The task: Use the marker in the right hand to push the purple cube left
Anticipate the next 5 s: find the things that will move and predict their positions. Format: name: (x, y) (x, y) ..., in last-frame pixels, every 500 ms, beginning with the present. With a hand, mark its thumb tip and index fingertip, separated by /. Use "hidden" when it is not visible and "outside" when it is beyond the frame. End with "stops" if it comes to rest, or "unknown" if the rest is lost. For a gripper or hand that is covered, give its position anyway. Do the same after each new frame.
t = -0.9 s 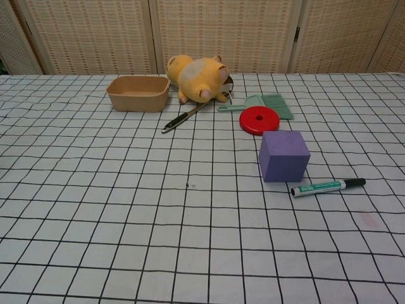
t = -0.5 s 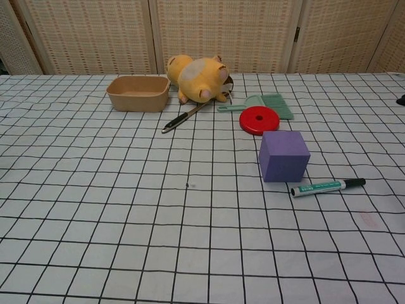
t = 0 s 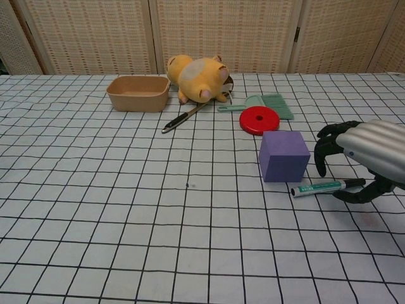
purple cube: (284, 156) (284, 156) (284, 156) (284, 156) (284, 156) (284, 156) (284, 156) (284, 156) (284, 156) (266, 159) (241, 163)
green and white marker with black cap: (328, 187) (328, 187) (328, 187) (328, 187) (331, 191) (335, 197) (335, 195) (368, 175) (370, 148) (333, 152) (297, 157)
right robot hand: (333, 194)/(323, 176) (342, 193)/(335, 177) (339, 194)/(333, 180) (334, 197)/(324, 181) (330, 201)/(323, 186) (331, 203)/(328, 193) (334, 202)/(332, 191) (366, 182)/(366, 169) (365, 153)/(366, 143) (326, 158)/(327, 148) (289, 164)/(289, 153)

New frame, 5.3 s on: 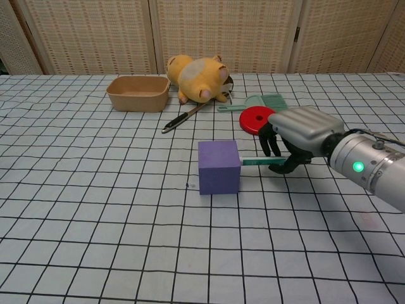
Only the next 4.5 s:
purple cube: (219, 167) (184, 176) (152, 181) (121, 187) (86, 195) (51, 205) (47, 206) stops
green and white marker with black cap: (275, 161) (243, 172) (214, 176) (183, 179) (149, 184) (116, 193) (154, 173) (229, 162) (294, 173) (297, 181)
right robot hand: (269, 167)/(268, 156) (238, 178)/(238, 167) (209, 183)/(209, 172) (179, 186)/(179, 175) (148, 191)/(147, 179) (117, 199)/(117, 188) (152, 180)/(152, 168) (223, 169)/(222, 157) (303, 179)/(288, 148) (328, 184)/(294, 125)

